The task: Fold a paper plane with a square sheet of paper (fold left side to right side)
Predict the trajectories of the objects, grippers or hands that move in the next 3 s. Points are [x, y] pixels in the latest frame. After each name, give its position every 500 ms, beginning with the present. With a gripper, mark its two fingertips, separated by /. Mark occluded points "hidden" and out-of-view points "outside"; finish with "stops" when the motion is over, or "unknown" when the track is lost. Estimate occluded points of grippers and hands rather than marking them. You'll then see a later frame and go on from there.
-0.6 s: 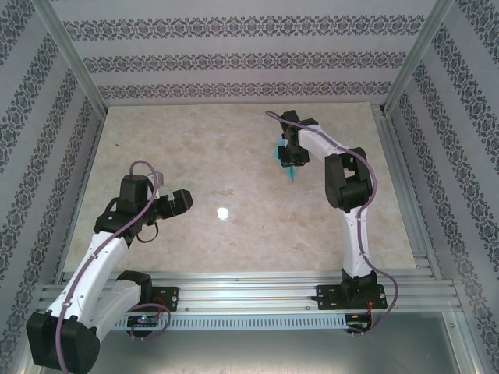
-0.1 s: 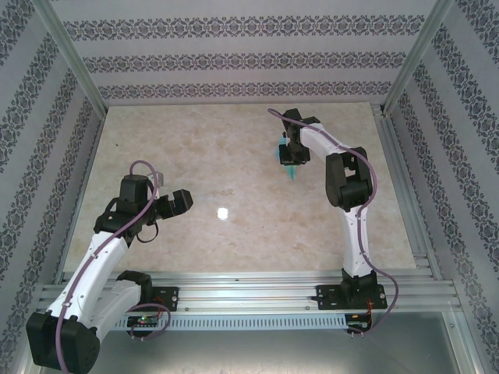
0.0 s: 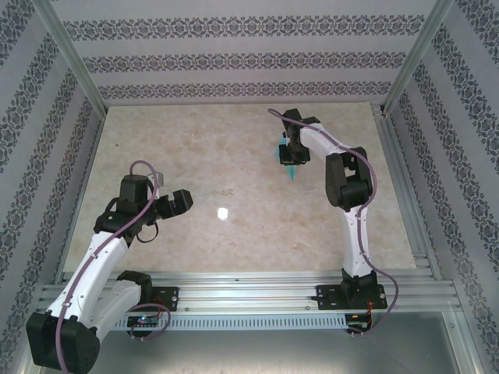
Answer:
robot's left gripper: [166, 207]/[189, 199] [166, 207]/[190, 199] [158, 200]/[183, 191] [124, 187]/[153, 176] [132, 189]/[161, 185] [149, 177]/[177, 178] [149, 172]/[176, 174]
robot's right gripper: [289, 165]/[289, 165] [286, 164]/[292, 164] [298, 150]/[310, 150] [328, 179]/[358, 182] [336, 171]/[363, 176] [332, 165]/[358, 169] [333, 160]/[360, 164]

